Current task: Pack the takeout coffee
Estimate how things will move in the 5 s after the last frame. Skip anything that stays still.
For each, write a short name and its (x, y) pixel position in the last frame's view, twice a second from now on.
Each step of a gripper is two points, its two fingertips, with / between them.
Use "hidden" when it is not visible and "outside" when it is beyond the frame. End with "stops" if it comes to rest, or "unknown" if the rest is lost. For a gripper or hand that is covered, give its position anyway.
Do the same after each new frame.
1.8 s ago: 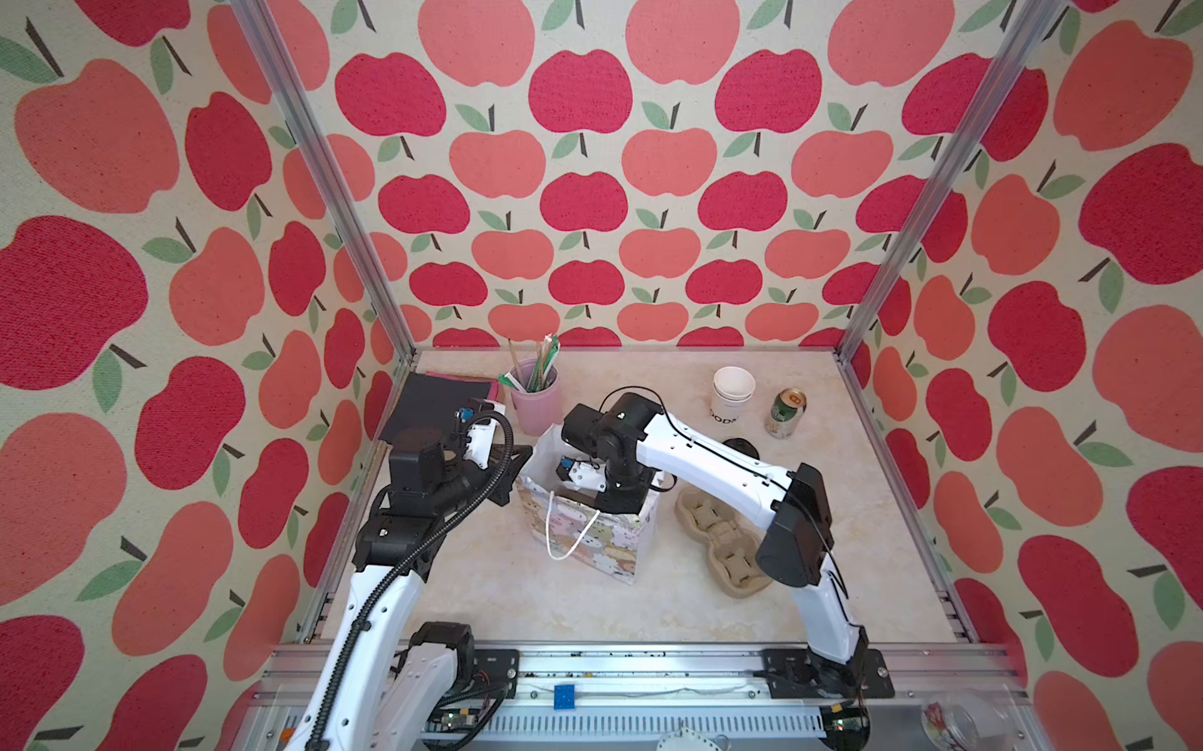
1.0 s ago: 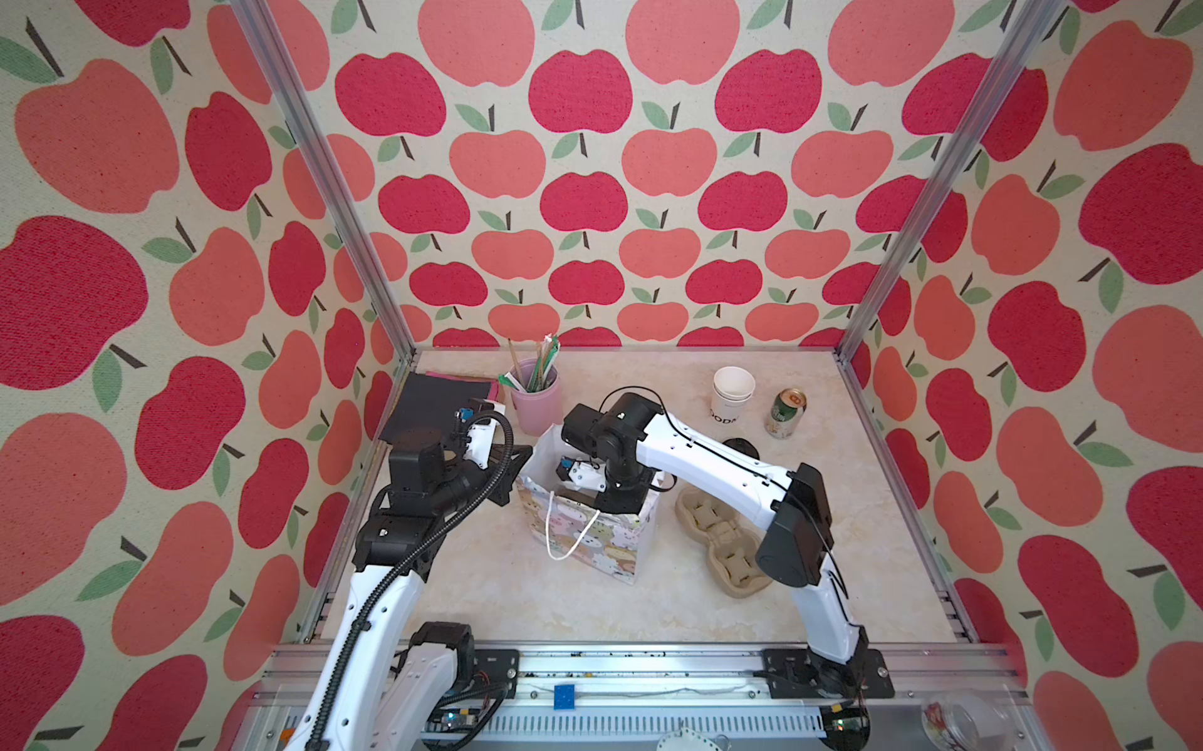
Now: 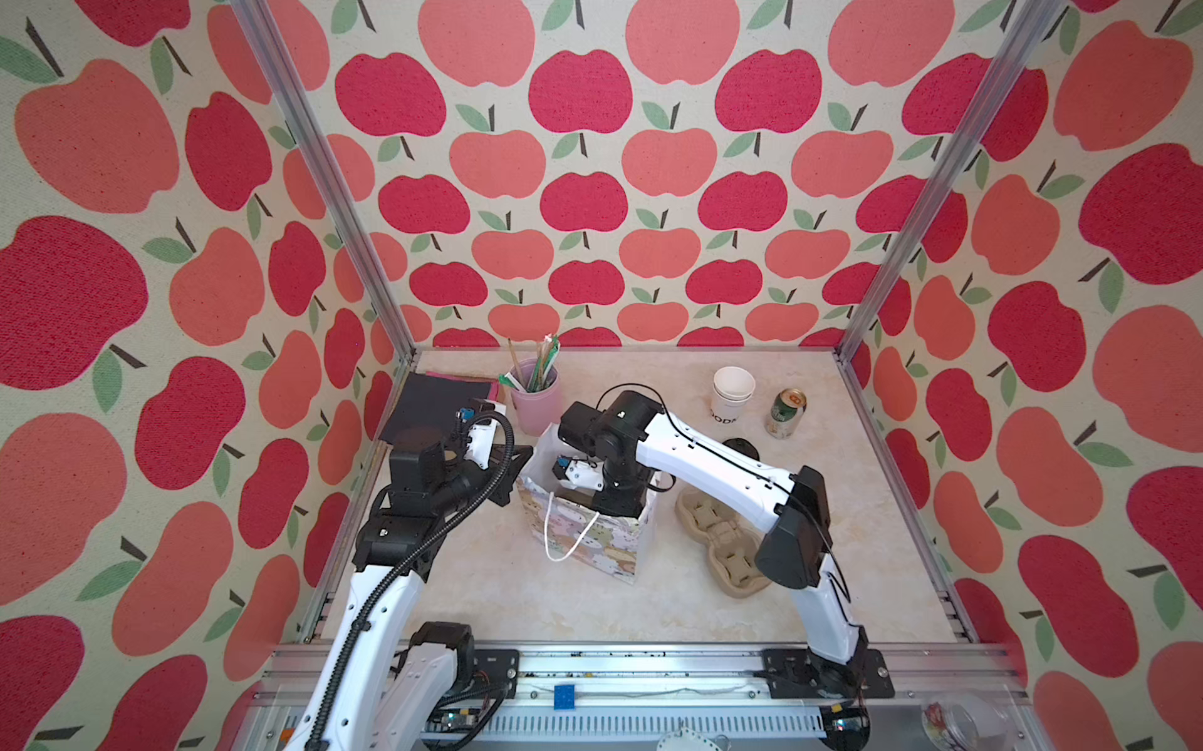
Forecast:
left gripper: (532, 449)/(526, 456) (533, 449)/(527, 456) (533, 449)/(528, 456) (535, 450)/(528, 461) (537, 452)/(527, 470) (521, 452)/(513, 481) (494, 387)/(494, 413) (506, 372)/(502, 389) (511, 372)/(507, 383) (510, 367)/(507, 375) (504, 359)/(502, 366)
right gripper: (594, 513)/(633, 522) (587, 508)/(631, 519) (580, 503)/(629, 516) (588, 494)/(633, 500) (605, 481)/(642, 477) (647, 466)/(679, 467) (729, 483)/(748, 473) stops

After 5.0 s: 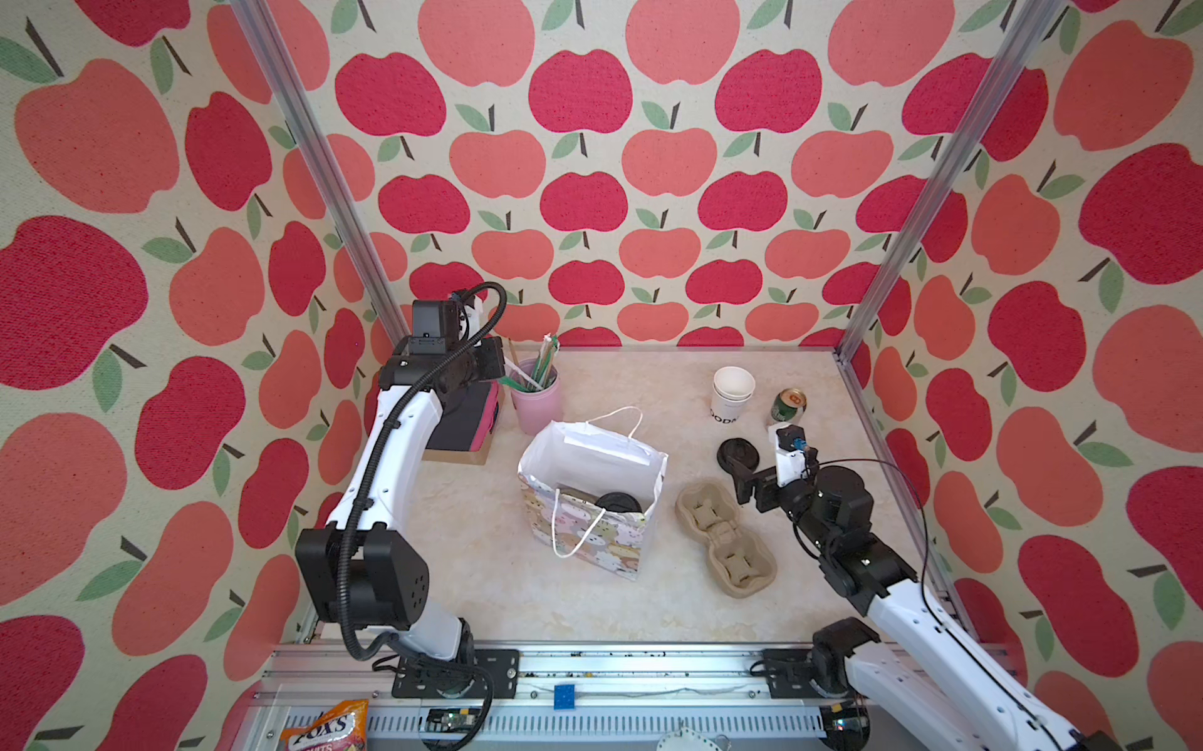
white wrapped straw: (521, 374) (534, 393) (548, 412) (562, 432) (570, 456) hidden hidden (594, 479) stops
left gripper: (504, 359)/(502, 366) (519, 378)/(516, 385) (534, 397)/(531, 404) (549, 417)/(545, 422) (567, 448)/(562, 454) (584, 466)/(577, 472) (585, 457)/(575, 470) (531, 423)/(521, 445) (459, 407)/(453, 428) (456, 397)/(445, 416) (486, 404)/(466, 423)

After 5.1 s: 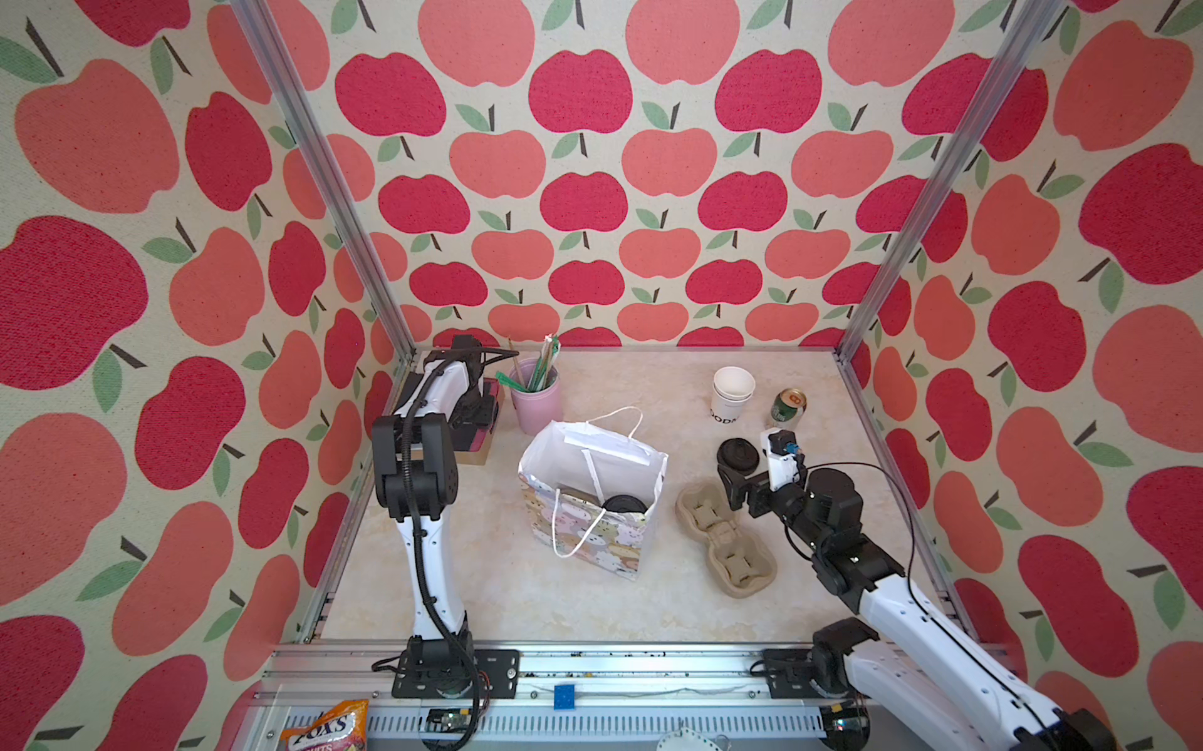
left gripper: (494, 406)/(472, 424) (492, 408)/(474, 422) (487, 407)/(477, 414) (476, 394)/(468, 399) (458, 391)/(444, 402) (436, 394)/(415, 409) (438, 397)/(414, 413) (452, 399)/(426, 415) (465, 401)/(438, 418) (470, 406)/(449, 422) (462, 406)/(455, 412)

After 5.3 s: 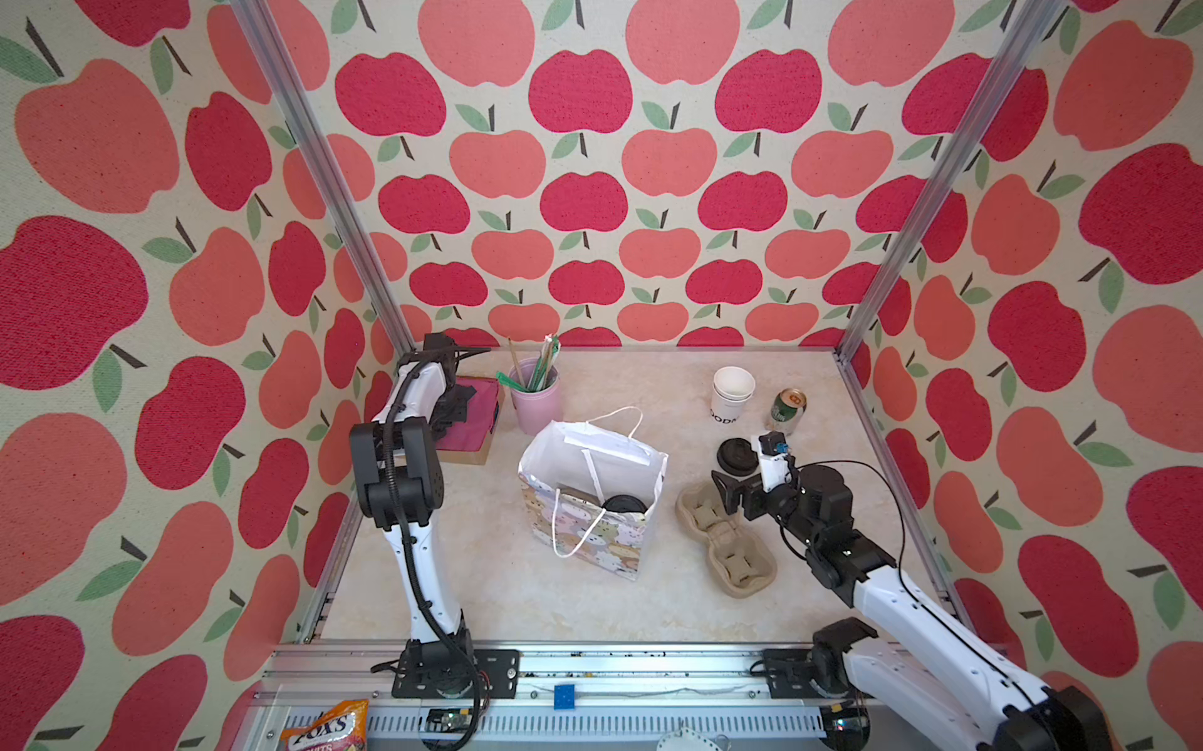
dark grey napkin: (444, 409) (432, 357) (498, 351) (552, 375) (565, 387) (567, 403) (574, 430) (583, 453) (578, 462) (577, 473) (573, 477)
left gripper: (461, 400)/(453, 406) (445, 351)/(438, 357) (498, 361)/(492, 366) (548, 388)/(542, 394) (566, 401)/(560, 406) (576, 417)/(570, 425) (560, 419)/(581, 449) (530, 429)/(565, 462) (524, 431)/(564, 463) (520, 433)/(561, 464) (525, 458)/(553, 466)
right gripper: (712, 473)/(744, 467) (709, 473)/(744, 464) (699, 437)/(741, 408) (601, 433)/(637, 384) (580, 412)/(596, 366) (566, 395)/(569, 366) (564, 385)/(562, 375) (560, 410)/(559, 402) (555, 433)/(555, 425) (561, 463)/(564, 437) (607, 472)/(619, 437)

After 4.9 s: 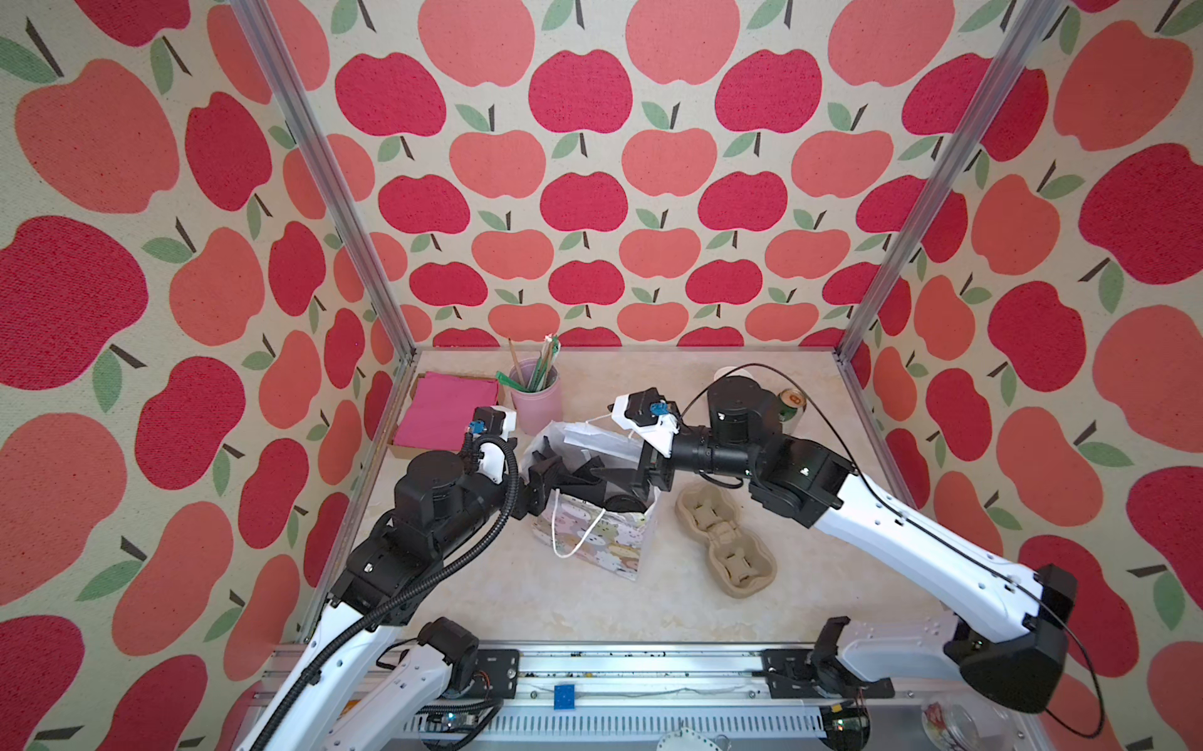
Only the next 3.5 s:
left gripper: (530, 460)/(560, 467) (489, 446)/(509, 453) (458, 451)/(476, 464) (455, 465)/(474, 483) (468, 467)/(484, 477) (472, 455)/(486, 459) stops
right gripper: (594, 471)/(605, 434) (693, 479)/(710, 459) (757, 482)/(769, 463) (768, 484)/(772, 459) (761, 485)/(765, 460) (760, 480)/(764, 454) stops

